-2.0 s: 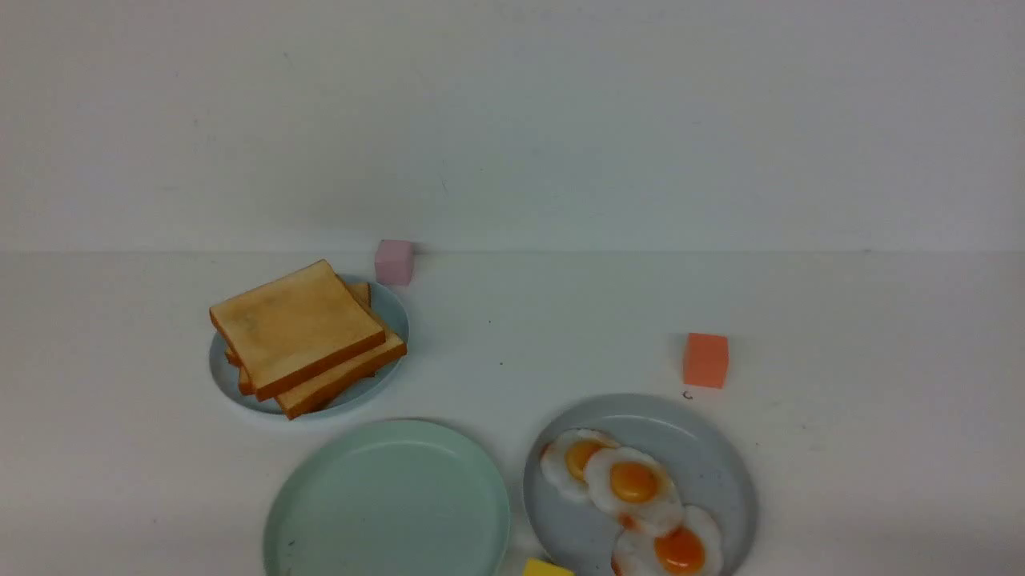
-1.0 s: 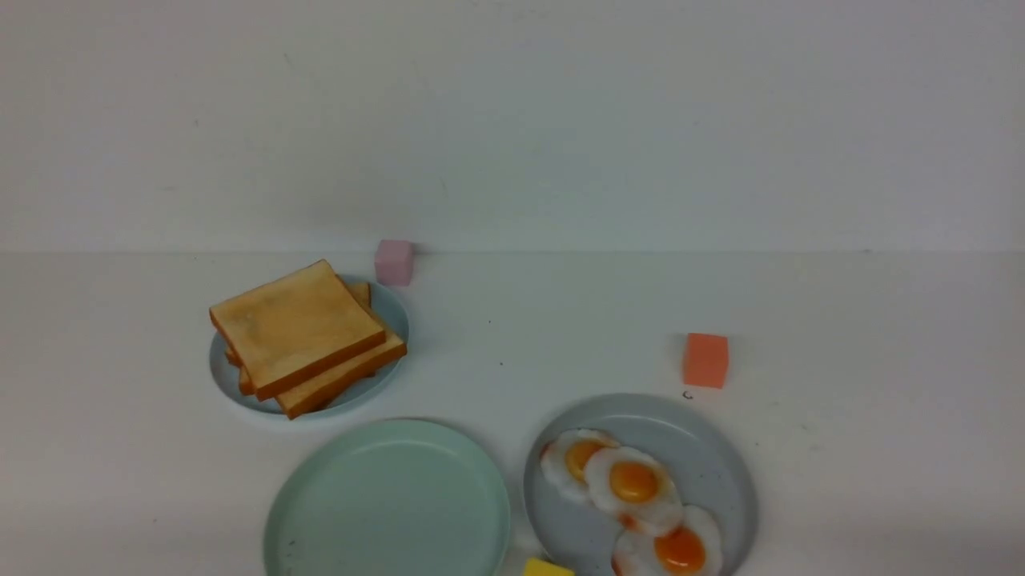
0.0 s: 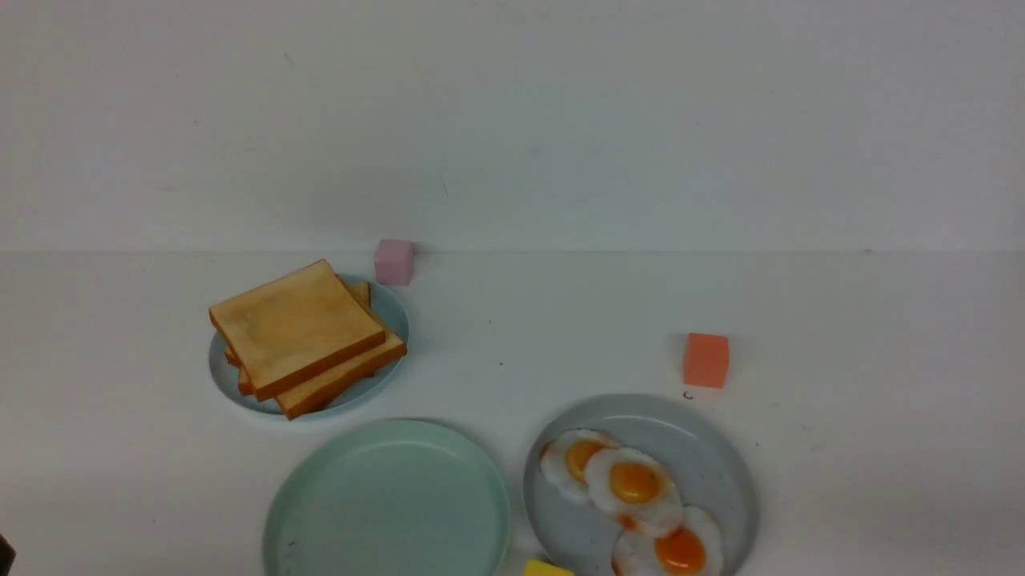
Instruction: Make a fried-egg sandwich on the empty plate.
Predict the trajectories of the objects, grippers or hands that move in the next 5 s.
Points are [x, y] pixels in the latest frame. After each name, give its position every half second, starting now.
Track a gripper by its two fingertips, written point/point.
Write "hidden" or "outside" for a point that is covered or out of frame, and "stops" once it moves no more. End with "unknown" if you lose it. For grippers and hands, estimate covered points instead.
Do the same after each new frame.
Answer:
slice of toast: [298, 328] [298, 328] [298, 328] [298, 328] [298, 328] [299, 327] [296, 315] [318, 360] [357, 444] [387, 513] [386, 517]
robot's left gripper: outside outside [27, 349]/[66, 329] [168, 337]/[201, 319] [219, 336]/[248, 315] [236, 363]/[263, 341] [254, 355]/[262, 348] [288, 326]/[296, 323] [316, 488]/[325, 486] [300, 513]/[345, 505] [346, 399]/[390, 418]
robot's right gripper: outside outside [985, 257]/[1023, 261] [774, 448]/[809, 437] [779, 454]/[814, 443] [782, 465]/[817, 453] [791, 490]/[826, 477] [793, 491]/[828, 477] [809, 485]/[845, 469] [796, 456]/[832, 442] [729, 451]/[761, 445]

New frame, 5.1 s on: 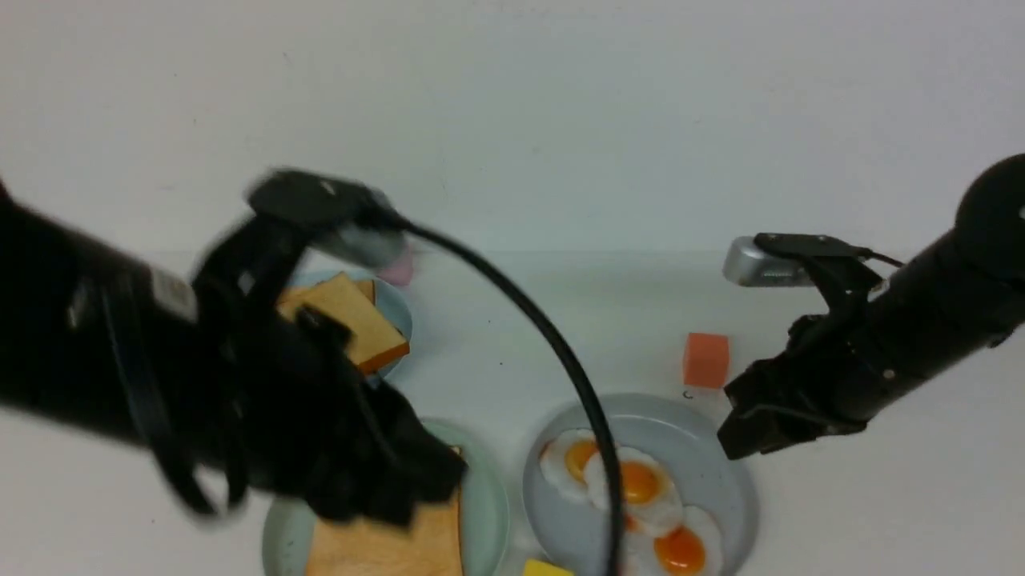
fried egg: [634, 490] [634, 490] [634, 490] [630, 492] [630, 469] [540, 448] [397, 484] [390, 505] stops
robot's left gripper: [428, 464]/[451, 481] [466, 512]/[466, 512] [464, 516]/[464, 516] [463, 518]/[463, 518] [429, 517]/[430, 517] [173, 531]/[175, 532] [121, 544]/[124, 546] [137, 479]/[143, 481] [222, 330]/[228, 329] [240, 357]/[259, 339] [259, 374]/[288, 343]
robot's right gripper: [722, 448]/[750, 442] [656, 453]/[677, 448] [649, 475]/[668, 472] [647, 478]/[662, 476] [650, 476]/[652, 475] [575, 367]/[578, 367] [414, 467]/[419, 464] [425, 416]/[462, 392] [667, 249]/[719, 220] [754, 449]/[796, 399] [747, 439]/[790, 391]

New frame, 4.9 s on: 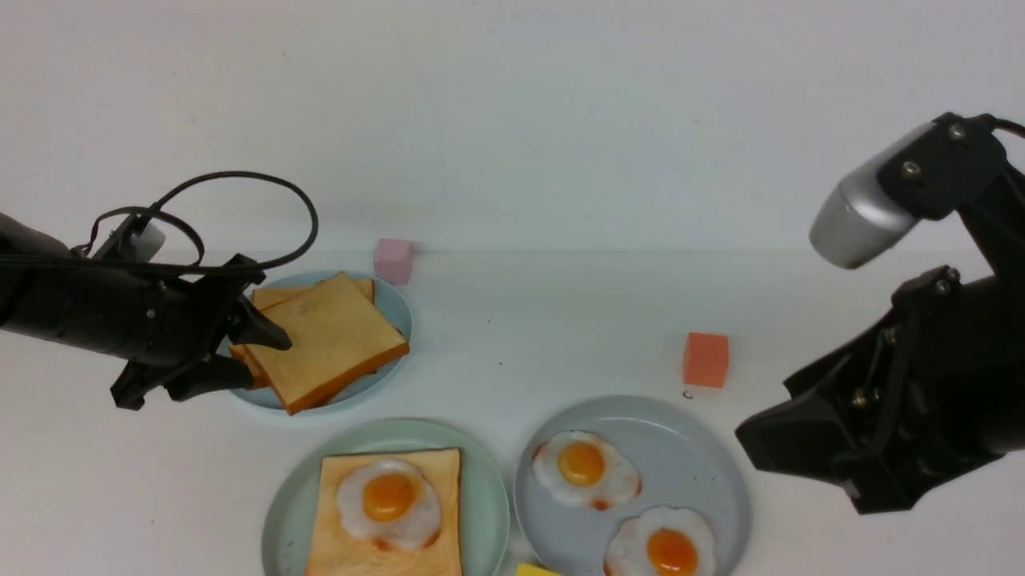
slice of toast: [322, 342] [335, 331] [336, 331] [337, 331] [338, 331] [357, 381] [389, 463] [386, 494] [385, 506] stops
robot's left gripper: [254, 373]/[287, 340] [277, 343]/[281, 339] [268, 359]/[275, 352] [268, 353]/[287, 333] [286, 361]/[301, 343] [291, 307]/[293, 306] [336, 472]/[338, 472] [320, 483]/[322, 482] [302, 515]/[326, 505] [262, 414]/[300, 403] [182, 563]/[182, 563]
robot's right gripper: [750, 444]/[792, 395] [742, 436]/[785, 389] [739, 440]/[782, 393] [737, 440]/[780, 394] [730, 446]/[773, 400] [732, 477]/[773, 430] [753, 530]/[788, 475] [753, 530]/[788, 475] [753, 518]/[788, 464] [846, 428]/[846, 428] [966, 538]/[966, 537]

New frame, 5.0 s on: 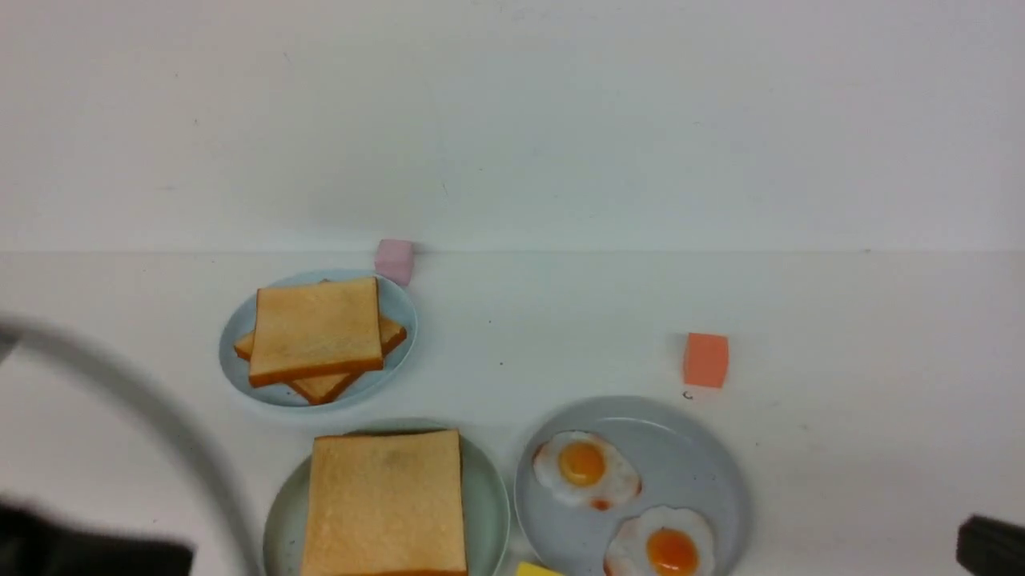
robot's left gripper: [182, 563]/[182, 563] outside outside outside outside outside stops
robot's right gripper: [966, 538]/[966, 537] [1021, 519]/[1023, 518] [1020, 521]/[1023, 518] [1020, 522]/[1023, 518] [1018, 523]/[1023, 518] [1017, 524]/[1023, 517] outside outside outside outside outside

